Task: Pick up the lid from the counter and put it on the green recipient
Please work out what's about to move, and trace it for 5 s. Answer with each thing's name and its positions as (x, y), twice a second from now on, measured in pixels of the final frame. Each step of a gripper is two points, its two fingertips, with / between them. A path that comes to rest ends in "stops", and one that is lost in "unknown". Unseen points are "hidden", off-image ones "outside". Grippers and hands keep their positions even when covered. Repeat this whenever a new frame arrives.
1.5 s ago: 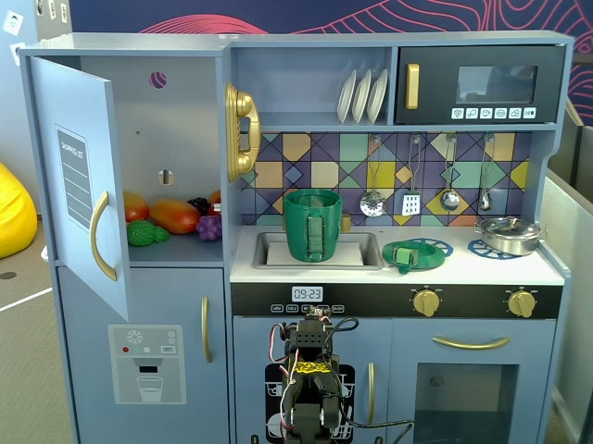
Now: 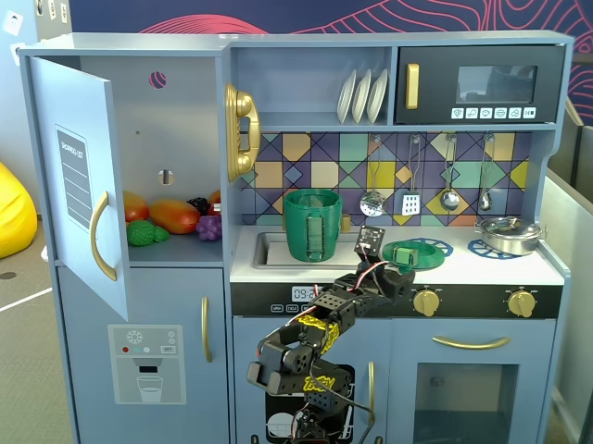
green lid: (413, 255) (413, 255) (413, 255) (414, 249) (415, 235) (374, 186) (338, 181) (326, 186) (313, 191) stops
black robot gripper: (386, 266)/(410, 273) (392, 260)/(419, 272) (394, 251)/(423, 261) (398, 244)/(421, 251) (401, 231)/(418, 237) (363, 188)/(380, 191) (329, 183)/(347, 185) (317, 186)/(336, 187) (306, 190)/(324, 190) stops

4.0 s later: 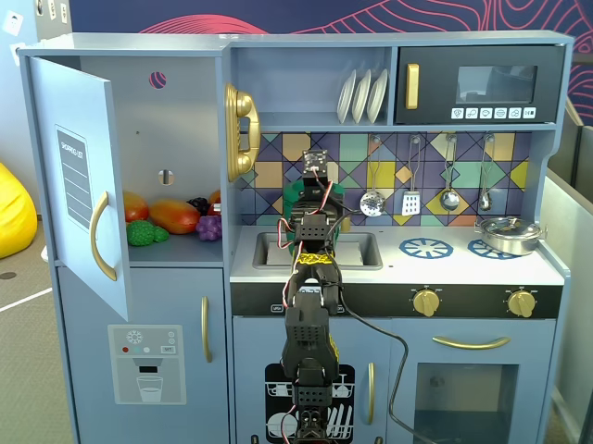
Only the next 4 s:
black robot gripper: (306, 190)/(324, 190) (305, 190)/(324, 190) (305, 190)/(324, 190) (301, 193)/(328, 192) (298, 182)/(339, 182) (295, 189)/(333, 189) (309, 240)/(330, 241) (307, 293)/(321, 293) (307, 312)/(318, 312)

